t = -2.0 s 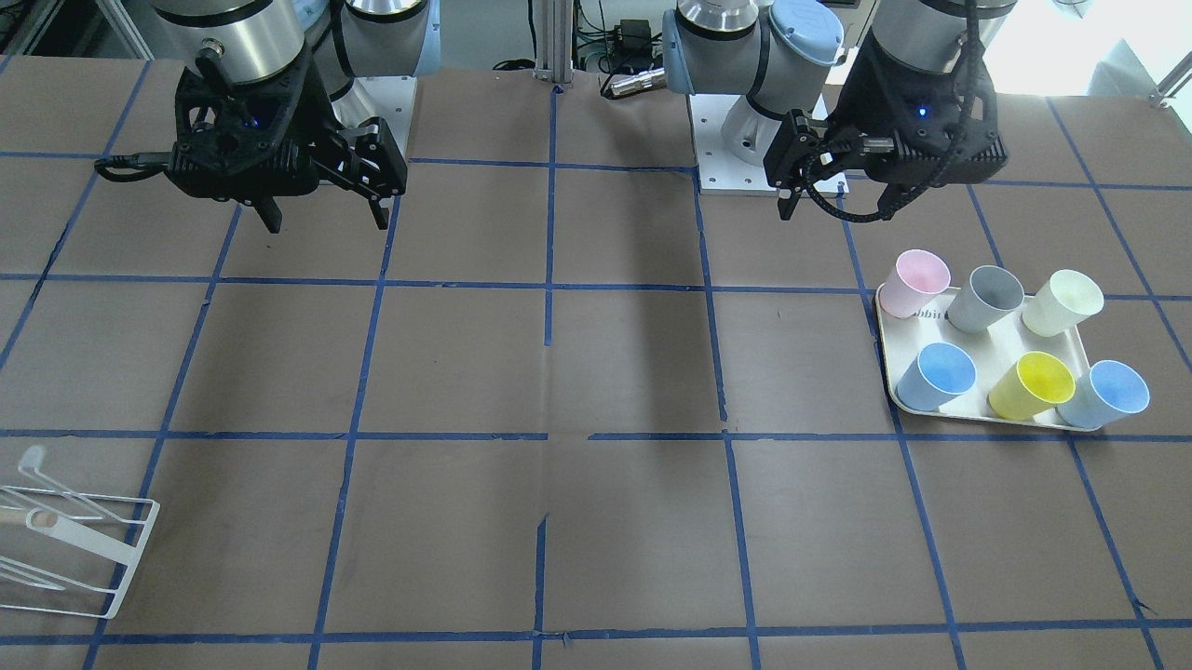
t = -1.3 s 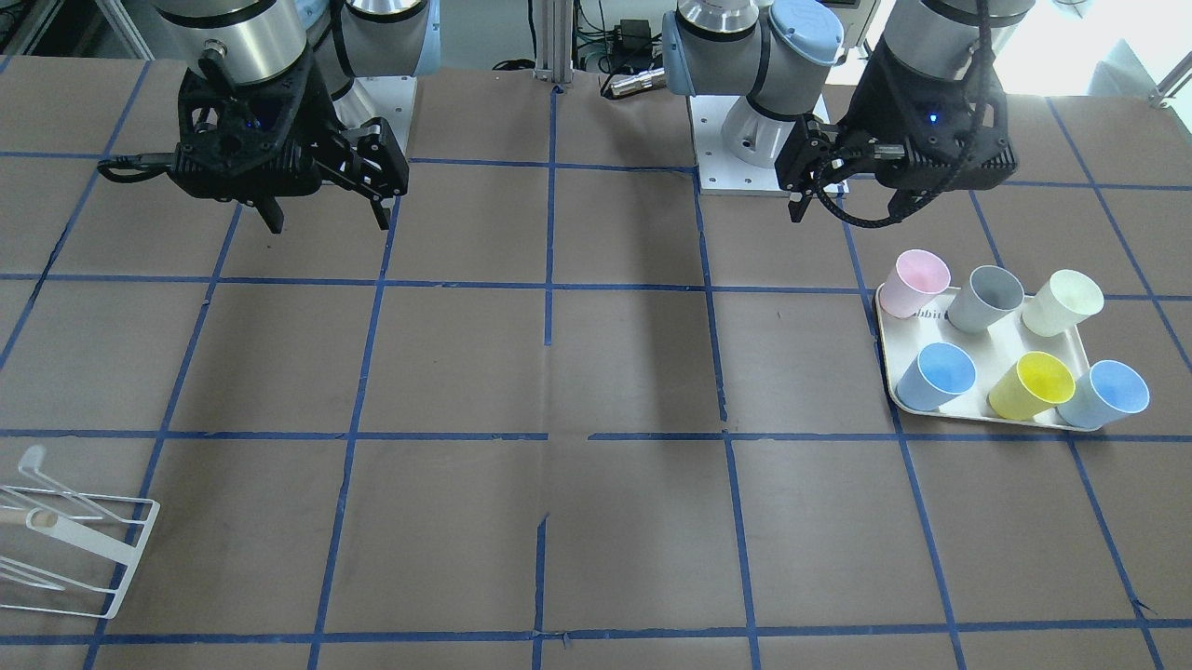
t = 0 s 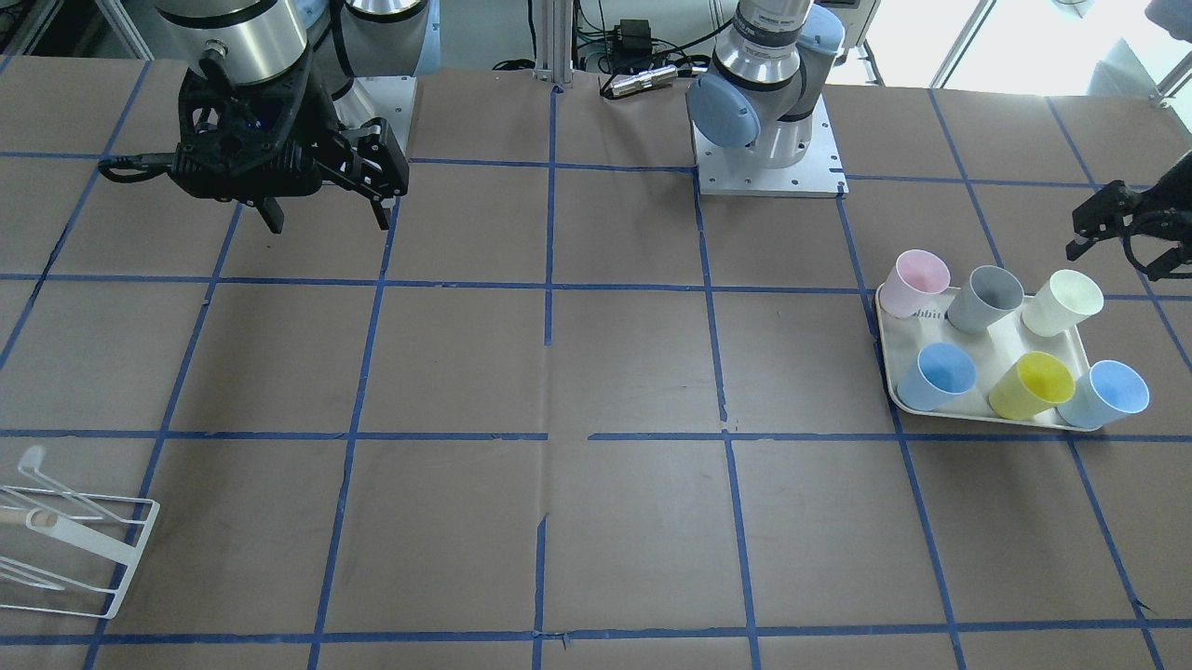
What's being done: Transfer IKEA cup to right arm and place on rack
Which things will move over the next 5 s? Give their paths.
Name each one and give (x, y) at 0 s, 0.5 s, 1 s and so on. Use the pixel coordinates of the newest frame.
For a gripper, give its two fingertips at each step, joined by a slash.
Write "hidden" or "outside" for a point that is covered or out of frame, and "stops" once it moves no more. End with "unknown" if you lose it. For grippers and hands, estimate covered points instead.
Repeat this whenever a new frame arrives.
white plastic cup: (1064, 301) (1064, 301) (1064, 301) (1064, 301) (1064, 301) (1064, 301) (1077, 298) (1080, 276) (1078, 242) (973, 225) (807, 218)
robot's left gripper: (1138, 273)/(1062, 255) (1175, 271)/(1106, 255) (1174, 297)/(1110, 282) (1152, 308)/(1092, 293) (1132, 312)/(1078, 298) (1109, 310)/(1082, 304) (1098, 304)/(1097, 304) (1141, 281)/(1139, 280) (1161, 253)/(1160, 252) (1031, 237)/(1030, 236) (828, 240)/(828, 238)
robot's right gripper: (378, 221)/(280, 225) (378, 221)/(280, 225) (377, 218)/(280, 223) (378, 219)/(280, 224) (378, 219)/(280, 223) (378, 222)/(281, 226) (379, 223)/(282, 227) (379, 224)/(282, 228) (376, 224)/(279, 228) (343, 225)/(245, 228) (267, 209)/(172, 209)

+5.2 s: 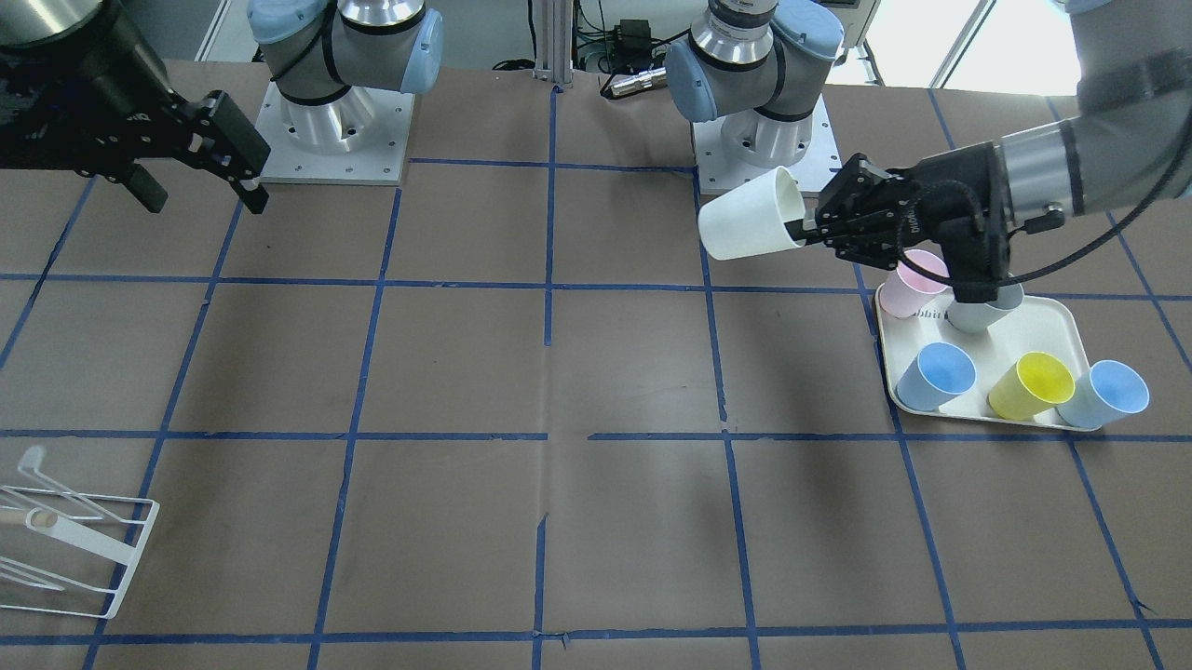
white plastic cup: (752, 216) (617, 185) (481, 155) (402, 141) (384, 143) (365, 146) (351, 146) (345, 145) stops
robot's left gripper: (772, 239)/(771, 238) (608, 224)/(607, 223) (452, 171)/(452, 169) (421, 175)/(421, 174) (404, 165)/(403, 163) (399, 174)/(399, 172) (371, 177)/(371, 175) (361, 173)/(361, 172) stops
robot's right gripper: (237, 204)/(147, 203) (152, 178)/(97, 182) (84, 147)/(81, 151) (109, 131)/(130, 119) (132, 143)/(159, 114) (140, 167)/(178, 128) (200, 159)/(229, 119) (247, 143)/(268, 107) (276, 147)/(298, 112) (294, 149)/(313, 114) (301, 147)/(317, 115)

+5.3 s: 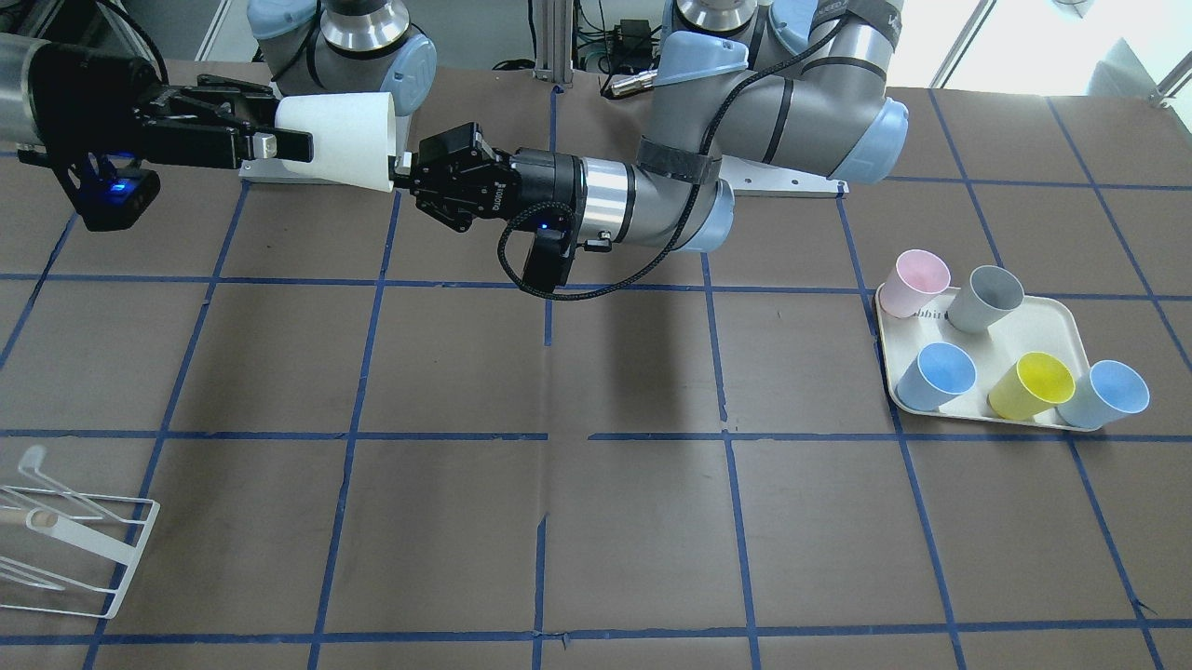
white plastic cup: (337, 141) (332, 146) (257, 195) (174, 249) (90, 303) (62, 363) (46, 426) (42, 468) (63, 465) stops
robot's left gripper: (359, 170)/(359, 168) (362, 183)/(360, 160) (441, 239)/(440, 184) (589, 299)/(577, 258) (701, 319)/(667, 286) (795, 306)/(733, 285) (850, 257)/(761, 249) (883, 241)/(790, 239) (889, 238)/(794, 236) (893, 251)/(798, 249) (876, 251)/(783, 249)
robot's right gripper: (308, 144)/(320, 118) (303, 147)/(315, 123) (274, 164)/(276, 148) (198, 230)/(175, 214) (73, 307)/(27, 290) (7, 381)/outside (15, 434)/outside (40, 464)/outside (54, 471)/outside (60, 393)/outside (197, 270)/(92, 271)

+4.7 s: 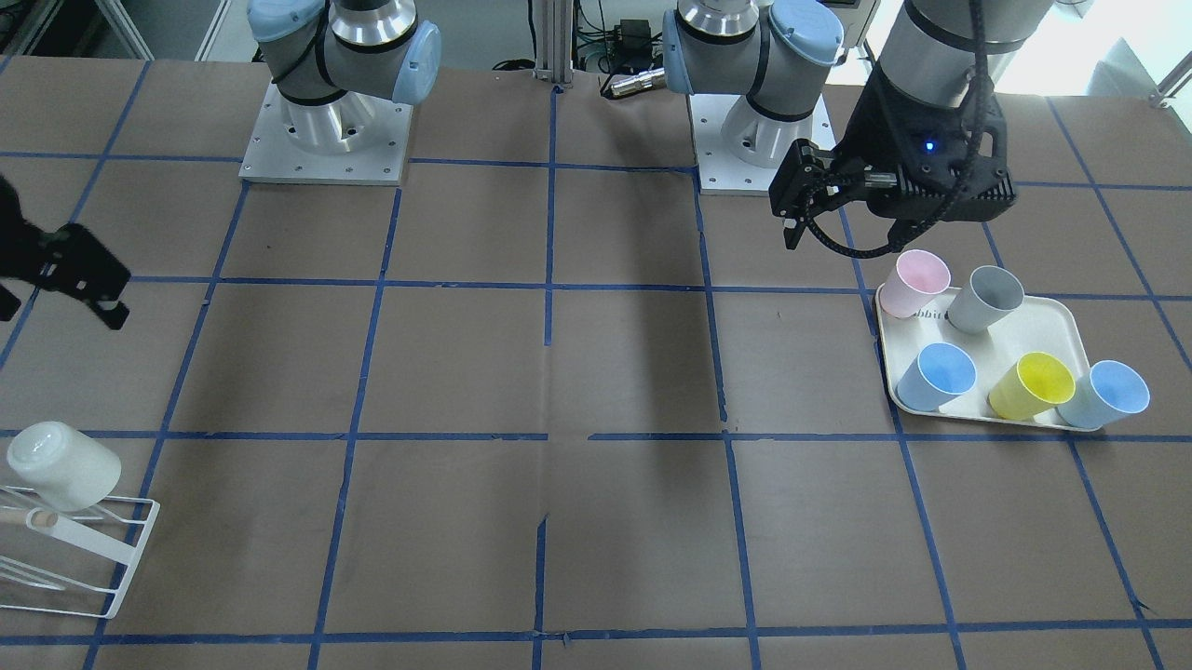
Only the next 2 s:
robot's left gripper: (889, 249)/(794, 247) (864, 272)/(774, 270) (859, 266)/(768, 261) (864, 309)/(771, 303) (867, 250)/(774, 244)
robot's right gripper: (110, 329)/(10, 322) (277, 229)/(173, 234) (342, 217)/(240, 224) (345, 228)/(243, 237) (346, 227)/(245, 236)

